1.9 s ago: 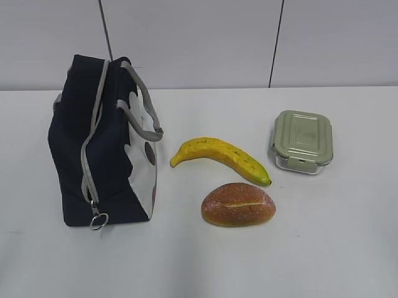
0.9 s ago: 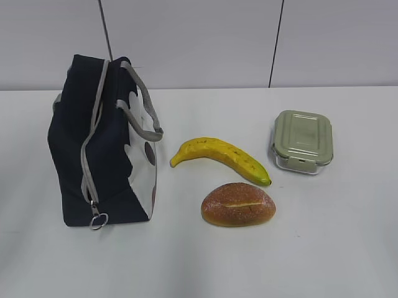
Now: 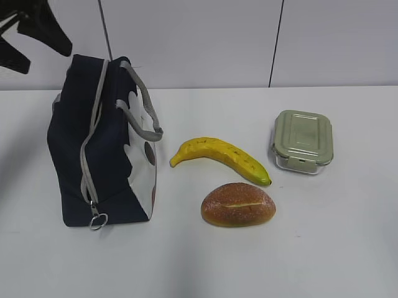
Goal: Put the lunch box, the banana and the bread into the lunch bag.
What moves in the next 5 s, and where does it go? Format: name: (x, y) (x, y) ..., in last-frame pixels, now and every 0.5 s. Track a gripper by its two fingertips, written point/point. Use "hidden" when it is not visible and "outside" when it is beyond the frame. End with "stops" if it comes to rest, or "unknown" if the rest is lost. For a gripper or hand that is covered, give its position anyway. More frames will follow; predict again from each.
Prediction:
navy lunch bag: (104, 143) (104, 143) (105, 143) (108, 143) (112, 140) (116, 138) stops
robot's left gripper: (37, 67)/(69, 54) (63, 91)/(81, 84) (68, 93)/(80, 88) (80, 93)/(80, 93) (92, 86)/(92, 86) (103, 77)/(103, 77) (107, 79)/(107, 79) stops
robot's right gripper: outside outside outside outside outside outside outside outside (345, 130)/(380, 136) (342, 124)/(373, 126) (345, 129)/(366, 137)

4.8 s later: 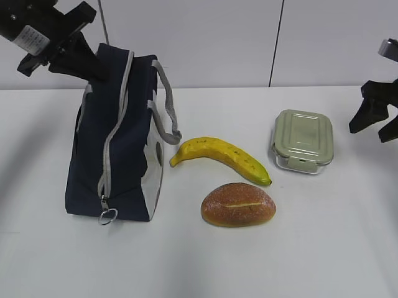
navy lunch bag: (118, 137) (118, 137) (118, 137) (118, 137) (118, 137) (118, 137) (120, 135) (121, 135) (121, 135) (122, 135) (127, 134)
lunch box with green lid: (302, 142) (302, 142) (303, 142) (299, 141) (297, 140) (297, 134) (298, 108) (276, 84) (212, 48) (171, 43) (180, 70)
robot's left gripper: (107, 79)/(108, 79) (107, 79)/(108, 79) (107, 79)/(108, 79) (107, 79)/(108, 79) (107, 80)/(108, 79) (107, 80)/(108, 79) (109, 78)/(109, 78) (112, 74)/(112, 74) (112, 75)/(112, 75) stops
robot's right gripper: (352, 132)/(377, 138) (320, 140)/(338, 154) (308, 141)/(323, 156) (307, 142)/(316, 153) (307, 142)/(315, 152) (308, 134)/(316, 144) (311, 119)/(319, 130) (285, 84)/(294, 97) (226, 47)/(237, 64) (186, 37)/(200, 56) (199, 74)/(215, 87)

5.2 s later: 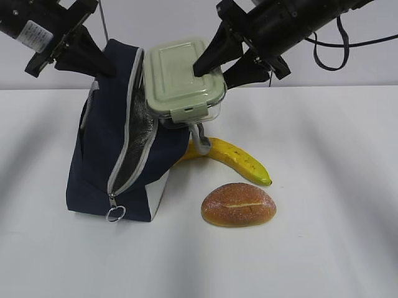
lunch box with green lid: (185, 83) (171, 115) (158, 122) (144, 129) (136, 144) (136, 151) (134, 153) stops
robot's right gripper: (197, 76)/(213, 88) (179, 109)/(197, 117) (146, 113)/(166, 120) (130, 125)/(150, 133) (120, 137)/(140, 145) (117, 138)/(143, 149) (152, 85)/(177, 94) (203, 14)/(233, 15) (250, 67)/(279, 59) (279, 133)/(300, 115) (260, 140)/(275, 121)

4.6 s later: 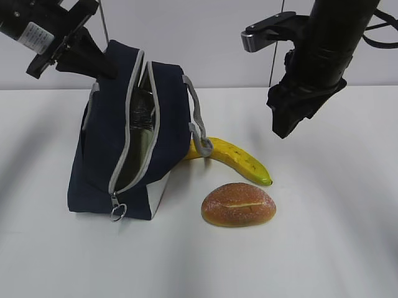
yellow banana: (221, 157) (221, 157) (221, 157) (222, 157) (222, 157) (227, 155) (236, 150) (250, 123) (272, 53) (253, 22) (190, 34)
robot's left gripper: (116, 76)/(116, 76) (115, 77)/(116, 77) (115, 77)/(115, 77) (113, 79)/(113, 79) (113, 80)/(113, 80) (113, 80)/(113, 80) (113, 80)/(113, 80) (113, 80)/(113, 80) (112, 80)/(112, 80) (112, 80)/(112, 80) (105, 78)/(105, 78)
robot's right gripper: (280, 134)/(299, 116) (252, 143)/(267, 126) (235, 162)/(248, 146) (224, 168)/(238, 153) (224, 166)/(235, 153) (224, 166)/(235, 154) (224, 164)/(232, 156) (269, 150)/(277, 142) (296, 72)/(310, 69) (235, 15)/(247, 25) (178, 37)/(191, 49)

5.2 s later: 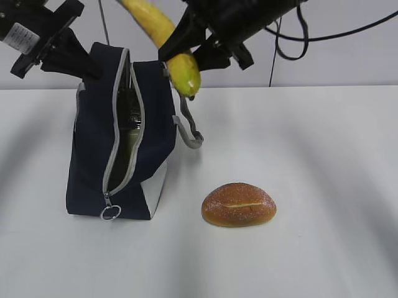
yellow banana: (165, 42) (155, 90) (166, 118) (147, 133) (127, 147) (126, 144) stops
robot's right gripper: (162, 59)/(176, 71) (147, 106)/(162, 115) (170, 124)/(186, 130) (132, 115)/(149, 120) (121, 118)/(154, 124) (161, 100)/(194, 97) (206, 112)/(235, 99) (256, 191)/(274, 166) (265, 198)/(277, 169) (258, 206)/(258, 172) (245, 220)/(246, 187)

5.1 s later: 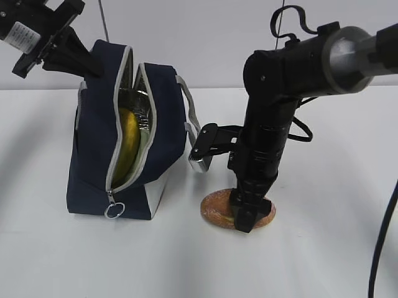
brown bread roll: (238, 209) (243, 198) (256, 159) (227, 108) (160, 66) (140, 87) (136, 113) (129, 118) stops
robot's right gripper: (245, 227)/(246, 195) (246, 219)/(246, 200) (267, 168)/(267, 147) (240, 129)/(248, 110) (141, 46)/(164, 45) (128, 97)/(150, 101) (123, 117)/(156, 120) (128, 110)/(158, 106) (180, 74)/(202, 77) (176, 98)/(194, 102) (167, 108)/(178, 113)

